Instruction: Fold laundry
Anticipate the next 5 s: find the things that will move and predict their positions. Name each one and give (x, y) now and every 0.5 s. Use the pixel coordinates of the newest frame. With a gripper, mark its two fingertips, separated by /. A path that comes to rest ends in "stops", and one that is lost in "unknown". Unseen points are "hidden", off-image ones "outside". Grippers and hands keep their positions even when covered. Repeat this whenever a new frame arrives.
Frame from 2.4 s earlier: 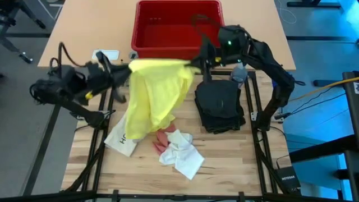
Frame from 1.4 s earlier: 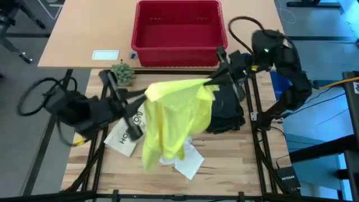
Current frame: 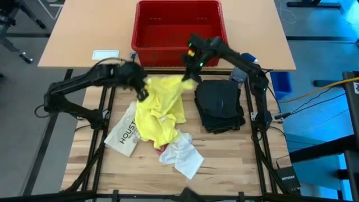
yellow t-shirt: (161, 109) (161, 114) (162, 110) (162, 107) (162, 107) (161, 108) (161, 108) (161, 107) (163, 106) (166, 104) (174, 99)
robot's left gripper: (147, 85)/(147, 85) (142, 92)/(142, 92) (150, 84)/(150, 84) (152, 73)/(152, 73) (151, 73)/(153, 74) (150, 75)/(153, 79) (150, 104)/(152, 106) (142, 100)/(143, 102) (142, 100)/(143, 102) (145, 90)/(146, 93) (173, 98)/(174, 101)
robot's right gripper: (183, 80)/(183, 80) (179, 92)/(179, 92) (182, 81)/(182, 81) (185, 79)/(185, 79) (186, 76)/(186, 74) (187, 80)/(187, 76) (168, 104)/(167, 98) (163, 113)/(162, 107) (160, 110)/(160, 108) (165, 81)/(165, 81) (189, 54)/(189, 54)

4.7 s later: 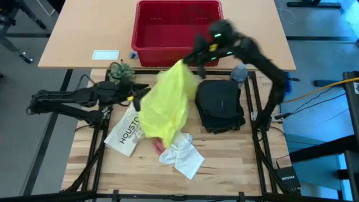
yellow t-shirt: (167, 103) (179, 97) (178, 96) (178, 95) (179, 94) (179, 94) (179, 94) (179, 94) (179, 93) (175, 105) (163, 137)
robot's left gripper: (150, 86)/(151, 89) (185, 103)/(186, 105) (190, 106)/(192, 111) (185, 109)/(187, 112) (165, 97)/(165, 97) (182, 125)/(182, 130) (182, 121)/(180, 128) (185, 119)/(184, 122) (178, 109)/(178, 109) (129, 76)/(129, 76) (69, 128)/(69, 128)
robot's right gripper: (178, 65)/(178, 65) (190, 54)/(190, 54) (190, 53)/(190, 53) (190, 52)/(190, 52) (193, 55)/(193, 55) (192, 54)/(192, 54) (192, 55)/(192, 55) (193, 55)/(193, 55) (194, 56)/(194, 56) (202, 58)/(202, 58) (235, 96)/(235, 96)

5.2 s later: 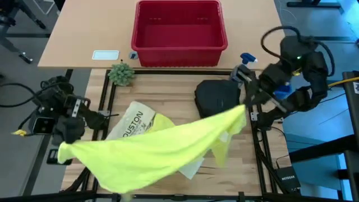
yellow t-shirt: (158, 149) (174, 128) (154, 149) (174, 141) (171, 126) (169, 122) (166, 116) (163, 116) stops
robot's left gripper: (67, 143)/(67, 143) (126, 109)/(126, 109) (109, 159)/(109, 159) (123, 127)/(123, 127) (142, 106)/(142, 106) (139, 82)/(139, 82) (123, 66)/(123, 66) (118, 64)/(120, 64) (106, 60)/(116, 63) (102, 61)/(113, 63) (108, 66)/(119, 70)
robot's right gripper: (239, 108)/(239, 108) (201, 97)/(201, 97) (202, 125)/(202, 125) (200, 96)/(200, 96) (185, 89)/(185, 89) (183, 77)/(183, 77) (180, 69)/(180, 69) (173, 74)/(174, 71) (180, 79)/(180, 74) (179, 89)/(178, 84) (184, 89)/(183, 84)

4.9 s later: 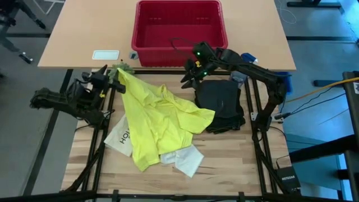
yellow t-shirt: (162, 118) (163, 121) (165, 122) (166, 126) (166, 126) (166, 126) (166, 126) (166, 126) (165, 125) (161, 121) (158, 120)
robot's left gripper: (107, 65)/(118, 69) (119, 79)/(128, 82) (125, 90)/(132, 95) (143, 108)/(145, 113) (142, 112)/(145, 117) (145, 134)/(146, 142) (152, 126)/(150, 135) (160, 130)/(157, 139) (162, 125)/(161, 131) (149, 105)/(149, 105) (111, 75)/(111, 75)
robot's right gripper: (182, 88)/(181, 83) (184, 90)/(184, 85) (186, 92)/(185, 87) (184, 91)/(183, 86) (190, 97)/(189, 93) (187, 111)/(186, 108) (176, 120)/(176, 118) (171, 105)/(172, 103) (174, 103)/(175, 101) (174, 104)/(175, 102) (174, 102)/(175, 99)

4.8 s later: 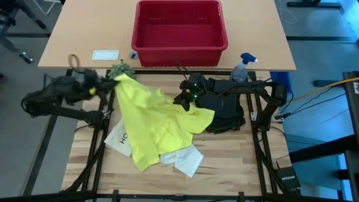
yellow t-shirt: (158, 119) (158, 121) (159, 123) (159, 126) (159, 126) (158, 126) (158, 126) (160, 123) (162, 118) (162, 114) (163, 111)
robot's left gripper: (122, 80)/(122, 80) (113, 82)/(114, 82) (105, 81)/(109, 85) (142, 115)/(142, 119) (154, 112)/(155, 116) (158, 101)/(159, 105) (158, 96)/(159, 100) (158, 96)/(159, 100) (159, 94)/(160, 97) (160, 88)/(161, 91) (155, 92)/(157, 95)
robot's right gripper: (174, 103)/(174, 100) (176, 107)/(177, 105) (175, 125)/(175, 122) (179, 131)/(180, 128) (181, 115)/(182, 112) (175, 106)/(177, 104) (171, 111)/(172, 108) (176, 105)/(176, 105) (185, 84)/(185, 84) (196, 69)/(196, 69) (204, 60)/(204, 60)

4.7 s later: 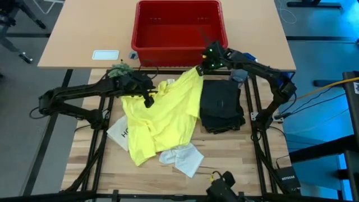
yellow t-shirt: (162, 113) (164, 110) (162, 112) (162, 113) (162, 113) (162, 113) (162, 113) (162, 113) (162, 113) (164, 110) (166, 107)
robot's left gripper: (156, 88)/(158, 92) (156, 97)/(158, 101) (147, 125)/(147, 127) (147, 145)/(146, 148) (154, 148)/(153, 157) (153, 146)/(155, 153) (153, 148)/(153, 148) (154, 151)/(154, 155) (151, 146)/(153, 149) (157, 138)/(157, 138) (133, 84)/(133, 84)
robot's right gripper: (201, 67)/(201, 67) (201, 60)/(202, 59) (187, 86)/(189, 82) (180, 121)/(181, 116) (188, 122)/(190, 116) (193, 126)/(196, 120) (193, 127)/(196, 120) (194, 126)/(196, 119) (195, 126)/(197, 119) (191, 127)/(192, 120) (188, 128)/(189, 122)

